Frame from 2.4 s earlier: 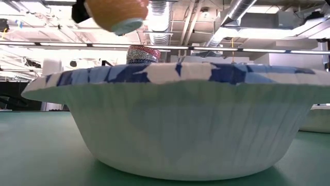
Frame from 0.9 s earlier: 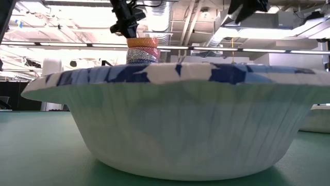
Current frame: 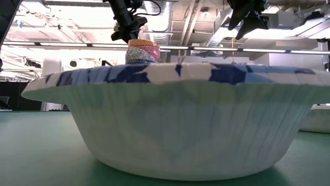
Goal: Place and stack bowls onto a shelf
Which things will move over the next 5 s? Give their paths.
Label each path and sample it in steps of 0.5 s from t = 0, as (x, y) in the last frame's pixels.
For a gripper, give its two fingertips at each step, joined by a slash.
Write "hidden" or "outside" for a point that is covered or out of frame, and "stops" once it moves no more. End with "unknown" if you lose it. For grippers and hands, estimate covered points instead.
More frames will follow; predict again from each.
blue and white paper bowl: hidden hidden hidden hidden hidden hidden hidden hidden hidden (241, 71) (227, 40)
robot's left gripper: (136, 50)/(137, 50) (140, 40)/(140, 39) (139, 39)/(140, 38) (144, 38)/(145, 38) (145, 40)/(145, 40) (148, 38)/(148, 38) (148, 38)/(148, 38) (139, 30)/(140, 29) outside outside outside
robot's right gripper: (228, 30)/(235, 40) (228, 30)/(235, 40) (223, 27)/(231, 38) (221, 30)/(230, 39) (238, 51)/(250, 54) (254, 92)/(267, 94) (261, 110)/(267, 109) (266, 119)/(269, 118) (262, 113)/(263, 112) (245, 79)/(245, 79) (229, 40)/(229, 40)

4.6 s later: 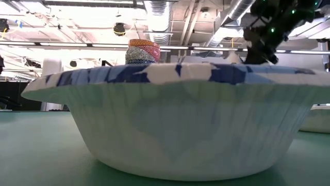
blue and white paper bowl: (241, 71) (223, 33) (197, 47) (190, 60) (193, 66) (195, 67) (195, 67) hidden hidden hidden hidden
blue and white paper bowl: (185, 119) (185, 119) (185, 119) (185, 119) (185, 119) (185, 119) (180, 116) (170, 109) (159, 101) (157, 93) (160, 85)
robot's left gripper: outside outside (135, 11)/(136, 11) (134, 15)/(135, 15) (143, 11)/(143, 10) (154, 3)/(155, 2) (168, 11)/(171, 4) outside outside outside outside
robot's right gripper: (240, 71)/(240, 71) (225, 30)/(225, 30) (194, 46)/(194, 46) (202, 67)/(202, 67) (200, 57)/(203, 57) (196, 18)/(200, 29) (219, 43)/(228, 58) (236, 58)/(253, 85) (221, 108)/(240, 126) (210, 88)/(226, 107) (218, 95)/(229, 109)

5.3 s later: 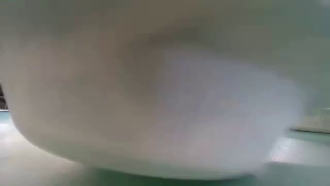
blue and white paper bowl: (162, 80) (158, 82) (142, 101) (159, 98) (180, 40) (184, 38) (188, 35) (191, 39) (193, 52) (195, 59) (197, 61)
robot's left gripper: outside outside outside (149, 12)/(147, 1) (163, 23)/(163, 13) (179, 28)/(179, 28) (185, 25)/(185, 25) (178, 45)/(178, 45) (179, 49)/(179, 49) (178, 51)/(181, 47) (170, 45)/(174, 42)
robot's right gripper: (225, 103)/(230, 109) (228, 98)/(232, 103) (217, 116)/(237, 140) (224, 88)/(225, 90) (222, 34)/(223, 34) outside/(230, 7) outside (226, 11)/(231, 21) (223, 19)/(228, 29) (227, 22)/(233, 32) (243, 23)/(249, 32)

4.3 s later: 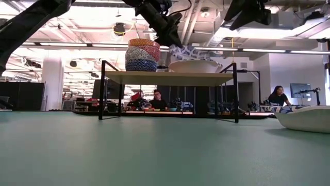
blue and white paper bowl: (194, 58) (196, 60) (197, 62) (199, 64) (201, 63) (202, 63) (202, 63) (197, 64) (192, 66) stops
robot's left gripper: (179, 50)/(181, 48) (173, 45)/(178, 41) (174, 59)/(178, 57) (178, 54)/(182, 53) (174, 58)/(178, 59) (173, 68)/(176, 70) (171, 44)/(173, 45) (178, 26)/(181, 26) (164, 30)/(167, 30) (181, 32)/(185, 29) (191, 23)/(194, 19)
robot's right gripper: (224, 21)/(230, 30) (242, 25)/(248, 34) (242, 24)/(248, 33) (242, 24)/(248, 33) (241, 25)/(247, 33) (239, 24)/(246, 33) (236, 32)/(243, 39) (209, 59)/(216, 63) (232, 48)/(238, 54) (287, 64)/(293, 68) (309, 93)/(315, 92)

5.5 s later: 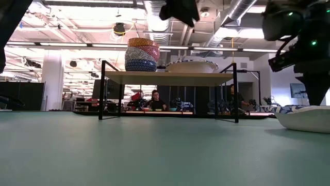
blue and white paper bowl: (314, 119) (310, 117) (287, 106) (256, 75) (230, 44) (211, 29) (198, 36) (194, 53) (191, 64) stops
robot's left gripper: (194, 25)/(197, 20) (194, 55)/(199, 50) (203, 50)/(208, 45) (209, 45)/(214, 39) (209, 44)/(211, 42) (196, 28)/(196, 28) (181, 38)/(181, 38) (181, 54)/(183, 53) (179, 38)/(184, 35) (188, 27)/(193, 23) (206, 15)/(210, 9)
robot's right gripper: (314, 109)/(316, 106) (312, 126)/(314, 125) (286, 107)/(287, 107) (256, 73)/(256, 74) (238, 49)/(239, 51) (226, 6)/(228, 12) outside/(231, 2) (228, 6)/(232, 10) (240, 23)/(245, 27) (258, 49)/(263, 54) (288, 56)/(292, 64)

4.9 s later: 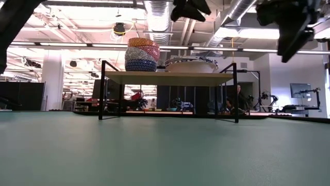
blue and white paper bowl: hidden hidden hidden hidden (325, 103) (255, 53) (203, 42) (190, 30) (185, 15) (192, 10) (209, 23)
robot's left gripper: (205, 18)/(209, 12) (179, 8)/outside (169, 20)/(171, 8) (155, 37)/(154, 25) (150, 39)/(149, 30) (168, 25)/(170, 12) (169, 37)/(174, 22) (172, 27)/(172, 26) (172, 16)/(172, 16) (178, 14)/(178, 14) (192, 22)/(192, 22)
robot's right gripper: (279, 56)/(285, 63) (317, 67)/(320, 79) outside outside outside (251, 60)/(251, 60) (212, 38)/(212, 38) (200, 24)/(201, 26) outside/(212, 2) outside/(240, 1) (238, 4)/(243, 12)

